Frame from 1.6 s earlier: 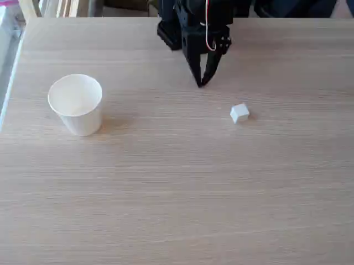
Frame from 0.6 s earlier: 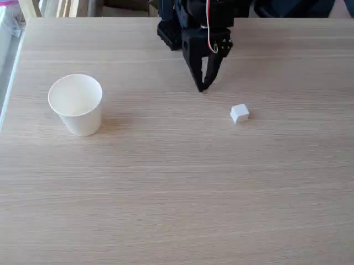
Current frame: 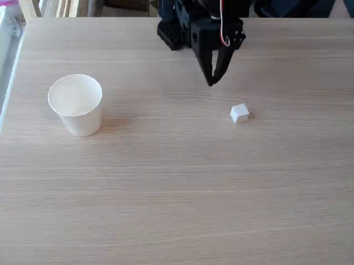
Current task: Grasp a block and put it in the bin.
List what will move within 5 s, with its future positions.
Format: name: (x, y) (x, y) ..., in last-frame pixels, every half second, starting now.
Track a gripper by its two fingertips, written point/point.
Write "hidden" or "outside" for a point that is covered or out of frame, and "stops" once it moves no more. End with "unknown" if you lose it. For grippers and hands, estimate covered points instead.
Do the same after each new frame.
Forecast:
gripper: (212, 86)/(212, 86) (223, 79)/(233, 77) (227, 85)/(249, 80) (228, 102)/(252, 96) (231, 109)/(254, 104) (239, 113)/(263, 109) (233, 119)/(258, 116) (223, 111)/(247, 109) (227, 115)/(251, 112) (226, 115)/(248, 113) (227, 113)/(239, 113)

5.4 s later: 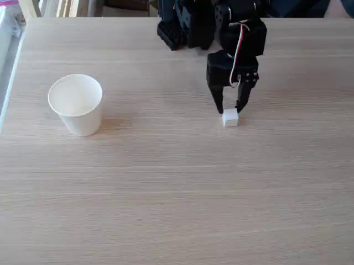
small white cube: (230, 118) (223, 120) (148, 106) (118, 101) (87, 97) (63, 93) (65, 89) hidden hidden hidden hidden
gripper: (223, 114)/(233, 114) (215, 119)/(225, 118) (146, 106)/(157, 108) (88, 68)/(99, 74) (83, 86)/(93, 91) (58, 88)/(68, 94) (63, 85)/(73, 91) (67, 85)/(85, 95) (103, 81)/(103, 81) (195, 86)/(195, 86) (195, 87)/(195, 87)

